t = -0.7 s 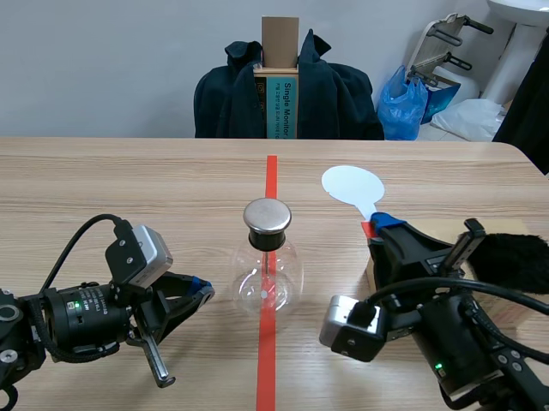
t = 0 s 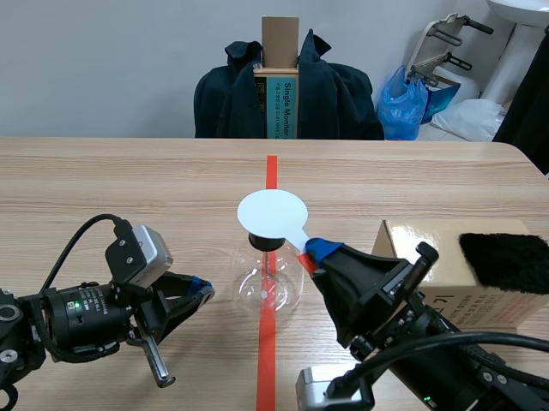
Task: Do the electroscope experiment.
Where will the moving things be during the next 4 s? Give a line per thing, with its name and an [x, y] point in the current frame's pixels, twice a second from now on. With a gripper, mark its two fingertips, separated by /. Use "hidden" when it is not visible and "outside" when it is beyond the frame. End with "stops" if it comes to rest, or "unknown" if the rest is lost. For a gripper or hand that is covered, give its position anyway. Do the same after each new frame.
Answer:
white plastic paddle with red tape on handle: [280, 225] [316, 210] [351, 195] [394, 210] [431, 256] [443, 262] [440, 274] stops
robot's left gripper: [210, 291]/[210, 291] [211, 291]/[211, 291] [210, 291]/[210, 291] [211, 291]/[211, 291] [210, 290]/[210, 290] [210, 291]/[210, 291] [208, 294]/[208, 294] [140, 293]/[157, 328] [109, 251]/[162, 340]
robot's right gripper: [312, 249]/[313, 247] [303, 255]/[303, 254] [366, 219]/[367, 218] [416, 238]/[416, 237] [456, 280]/[457, 279] [464, 293]/[472, 280] [456, 325]/[501, 268] [521, 357]/outside [540, 130]/outside

